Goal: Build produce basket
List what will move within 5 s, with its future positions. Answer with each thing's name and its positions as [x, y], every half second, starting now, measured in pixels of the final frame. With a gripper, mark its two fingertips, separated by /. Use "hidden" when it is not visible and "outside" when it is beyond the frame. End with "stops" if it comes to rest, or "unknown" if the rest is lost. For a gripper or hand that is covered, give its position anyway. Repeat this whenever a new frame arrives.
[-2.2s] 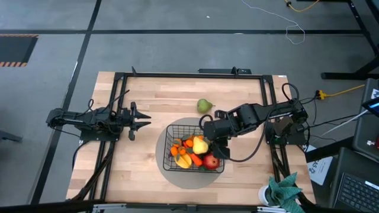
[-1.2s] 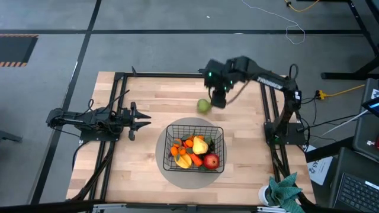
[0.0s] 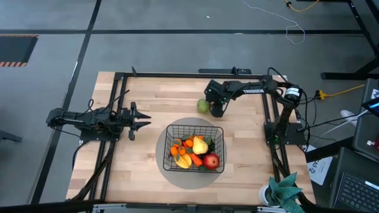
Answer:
green pear: [204, 106] [203, 106] [203, 106] [201, 104] [196, 105] [192, 114] [190, 125] [188, 137] [189, 143] [189, 147] [188, 150]
robot's right gripper: [214, 107]/[215, 102] [212, 106]/[213, 102] [211, 108]/[212, 105] [212, 105]/[212, 105] [210, 103]/[210, 103] [196, 105]/[196, 105] [193, 120]/[193, 120] [202, 135]/[202, 135] [204, 142]/[204, 142] [207, 147]/[207, 147] [202, 152]/[202, 152]

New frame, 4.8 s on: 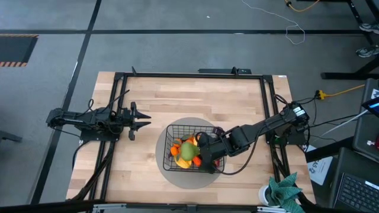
green pear: [188, 151] [187, 148] [186, 148] [187, 149] [193, 159] [195, 161] stops
robot's right gripper: [204, 152]/[204, 151] [201, 153]/[201, 152] [201, 152]/[201, 151] [200, 151]/[201, 150] [200, 153]/[201, 149] [200, 154]/[202, 149] [204, 157]/[203, 152] [212, 150]/[211, 145] [225, 144]/[223, 140] [232, 142]/[230, 138] [234, 142]/[232, 138]

